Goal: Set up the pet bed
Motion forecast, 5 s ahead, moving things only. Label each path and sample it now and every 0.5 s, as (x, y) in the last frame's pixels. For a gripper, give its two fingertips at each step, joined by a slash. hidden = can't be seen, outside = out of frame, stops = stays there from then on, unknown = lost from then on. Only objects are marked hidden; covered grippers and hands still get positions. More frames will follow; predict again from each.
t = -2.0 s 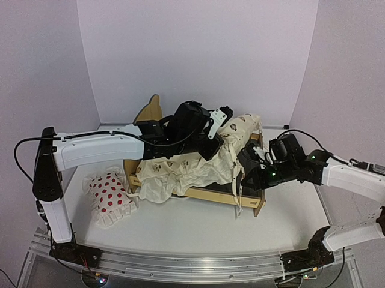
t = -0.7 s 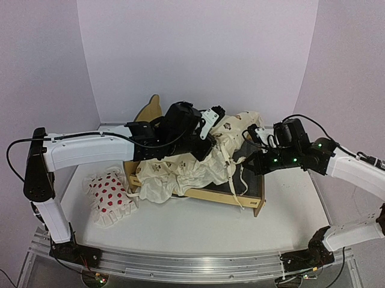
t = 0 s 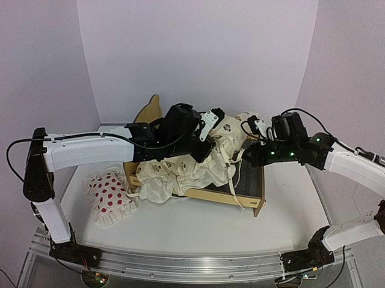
robot's right gripper: (242, 155)/(242, 155) (238, 167)/(238, 167) (241, 181)/(241, 181) (247, 179)/(247, 179) (236, 174)/(236, 174) (225, 174)/(225, 174) (233, 183)/(233, 183) (239, 176)/(239, 176) (239, 182)/(239, 182) (236, 184)/(244, 182) (251, 192)/(263, 189)

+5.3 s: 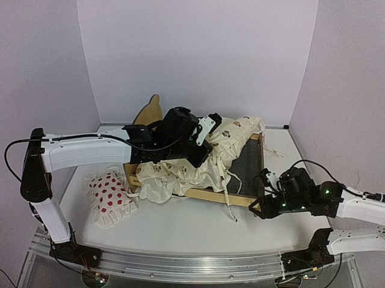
wooden pet bed frame: (192, 163) (192, 163) (192, 163) (192, 162) (191, 159) stops
robot's left gripper: (208, 148)/(209, 148) (208, 148)/(209, 148) (208, 149)/(209, 150) (208, 151)/(209, 151) (209, 152)/(209, 152) (209, 152)/(209, 152) (209, 153)/(209, 153) (209, 154)/(210, 154) (210, 156)/(210, 156) (212, 166)/(212, 166) (222, 168)/(225, 170)
robot's right gripper: (250, 208)/(260, 204) (239, 218)/(246, 214) (239, 212)/(245, 208) (227, 207)/(232, 204) (222, 202)/(232, 198) (225, 194)/(235, 193) (225, 192)/(226, 192) (230, 200)/(230, 200) (233, 208)/(233, 208) (239, 215)/(239, 215) (248, 224)/(248, 224)

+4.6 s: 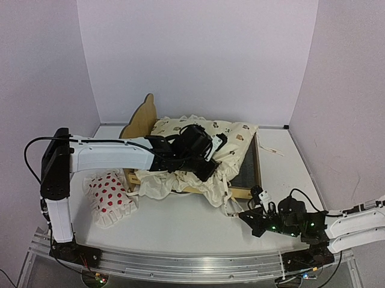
robot's left gripper: (213, 167)/(213, 167) (222, 167)/(226, 171) (210, 166)/(224, 177) (186, 186)/(197, 195) (192, 186)/(202, 194) (196, 178)/(205, 184) (190, 180)/(200, 186) (194, 196)/(202, 203) (200, 203)/(208, 210) (205, 208)/(213, 215) (207, 206)/(215, 211)
robot's right gripper: (240, 215)/(240, 215) (248, 225)/(248, 225) (242, 234)/(242, 234) (231, 246)/(231, 246) (228, 249)/(228, 249) (234, 243)/(234, 243) (234, 240)/(236, 238) (240, 237)/(246, 229) (241, 226)/(253, 217) (243, 220)/(256, 214) (235, 223)/(249, 220)

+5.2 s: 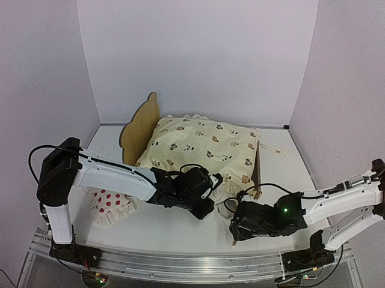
robot's left gripper: (204, 204)/(212, 210) (204, 204)/(212, 210) (223, 223)/(231, 231) (229, 237)/(236, 246) (231, 241)/(237, 249) (233, 241)/(233, 242) (228, 238)/(228, 238) (227, 225)/(228, 225) (230, 208)/(230, 209) stops
robot's right gripper: (231, 229)/(245, 225) (235, 229)/(246, 227) (252, 213)/(262, 211) (265, 207)/(275, 206) (267, 208)/(277, 206) (268, 209)/(278, 207) (268, 208)/(278, 206) (264, 213)/(271, 212) (253, 212)/(257, 211) (247, 206)/(250, 205) (243, 203)/(245, 202)

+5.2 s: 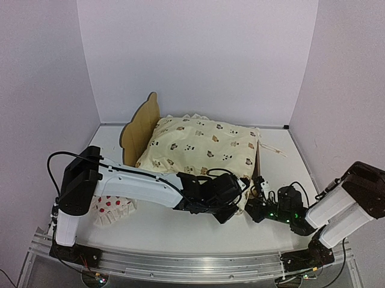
robot's left gripper: (229, 207)/(229, 207) (226, 208)/(227, 208) (223, 210)/(223, 210) (221, 212)/(222, 212) (220, 214)/(220, 214) (220, 213)/(220, 213) (223, 209)/(223, 209) (225, 209)/(225, 209) (226, 208)/(227, 208) (211, 205)/(221, 215) (207, 206)/(213, 219)
robot's right gripper: (241, 203)/(242, 202) (233, 206)/(234, 204) (230, 207)/(233, 206) (229, 206)/(232, 204) (226, 206)/(230, 204) (224, 209)/(228, 206) (224, 209)/(228, 207) (224, 208)/(225, 207) (225, 207)/(225, 207) (225, 207)/(225, 207) (231, 210)/(231, 210)

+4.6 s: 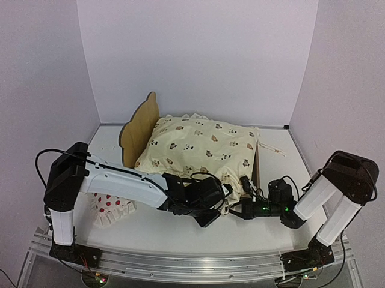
robot's left gripper: (205, 206)/(215, 218) (211, 208)/(215, 221) (224, 207)/(227, 221) (229, 207)/(232, 222) (232, 208)/(235, 219) (236, 207)/(237, 213) (237, 208)/(238, 209) (236, 205)/(238, 211) (236, 206)/(237, 210) (238, 204)/(239, 206) (236, 206)/(236, 206)
robot's right gripper: (226, 208)/(226, 208) (232, 211)/(232, 211) (238, 213)/(238, 213) (240, 214)/(240, 214) (240, 210)/(240, 210) (242, 207)/(242, 207) (245, 202)/(245, 202) (247, 200)/(247, 200) (247, 199)/(247, 199) (247, 198)/(247, 198) (252, 196)/(252, 196)

